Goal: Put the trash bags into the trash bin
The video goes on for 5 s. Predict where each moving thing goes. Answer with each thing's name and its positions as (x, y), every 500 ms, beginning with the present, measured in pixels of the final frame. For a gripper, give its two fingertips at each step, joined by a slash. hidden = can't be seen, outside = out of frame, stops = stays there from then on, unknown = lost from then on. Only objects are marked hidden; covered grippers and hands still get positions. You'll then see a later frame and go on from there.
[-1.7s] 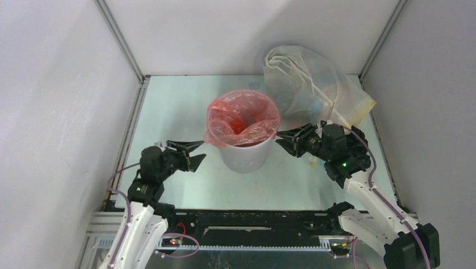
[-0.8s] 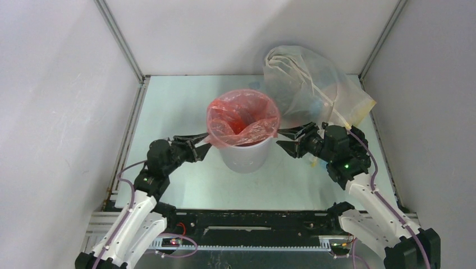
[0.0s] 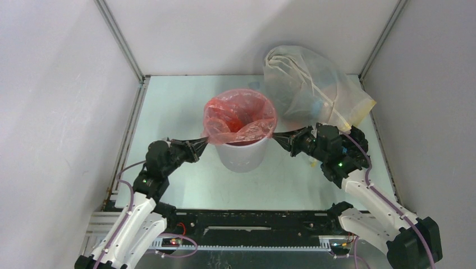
red plastic trash bag: (239, 117) (240, 119) (240, 120) (240, 120) (241, 120) (240, 122) (240, 125) stops
robot's left gripper: (210, 137)/(210, 137) (213, 147)/(213, 147) (213, 148)/(213, 148) (214, 150)/(214, 150) (214, 150)/(214, 150) (215, 150)/(215, 150) (211, 149)/(211, 149) (210, 152)/(210, 151) (202, 149)/(205, 144) (199, 143)/(204, 137) (202, 144)/(206, 141)
robot's right gripper: (271, 134)/(271, 134) (273, 137)/(274, 145) (280, 132)/(279, 140) (279, 128)/(277, 139) (277, 129)/(277, 129) (272, 141)/(272, 141) (272, 144)/(272, 144) (273, 141)/(275, 144) (291, 118)/(295, 119) (260, 117)/(260, 117) (245, 125)/(245, 125)

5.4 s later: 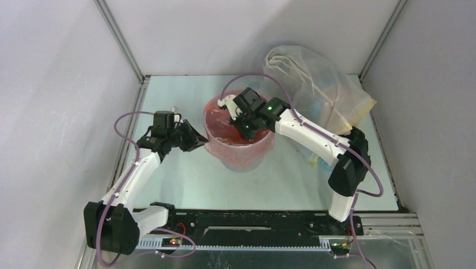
red plastic trash bag: (239, 128) (240, 127) (241, 125) (243, 122) (244, 121) (246, 119) stops
robot's left gripper: (205, 142)/(207, 140) (207, 141)/(207, 141) (208, 141)/(208, 141) (208, 139)/(208, 139) (207, 135)/(207, 135) (206, 135)/(207, 135) (205, 134)/(206, 133) (205, 132)/(206, 131) (206, 133)/(208, 131) stops
robot's right gripper: (243, 137)/(243, 137) (245, 146)/(245, 146) (246, 154)/(246, 154) (248, 160)/(248, 160) (249, 160)/(249, 160) (256, 150)/(256, 150) (250, 154)/(251, 154) (249, 139)/(254, 137) (254, 115)/(266, 111) (283, 119)/(296, 124) (288, 130)/(291, 136)

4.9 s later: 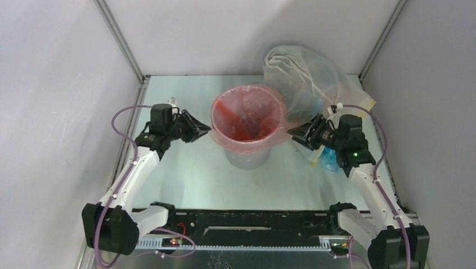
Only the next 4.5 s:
robot's left gripper: (207, 131)/(210, 128) (208, 130)/(210, 128) (208, 130)/(210, 128) (208, 132)/(210, 130) (202, 133)/(204, 130) (172, 136)/(189, 126) (157, 145)/(178, 140) (158, 148)/(178, 142) (154, 136)/(174, 131) (154, 133)/(174, 128)
robot's right gripper: (288, 131)/(292, 136) (284, 128)/(286, 132) (280, 134)/(280, 134) (279, 137)/(281, 139) (288, 137)/(296, 139) (296, 135)/(317, 131) (313, 147)/(334, 148) (314, 135)/(335, 136) stops

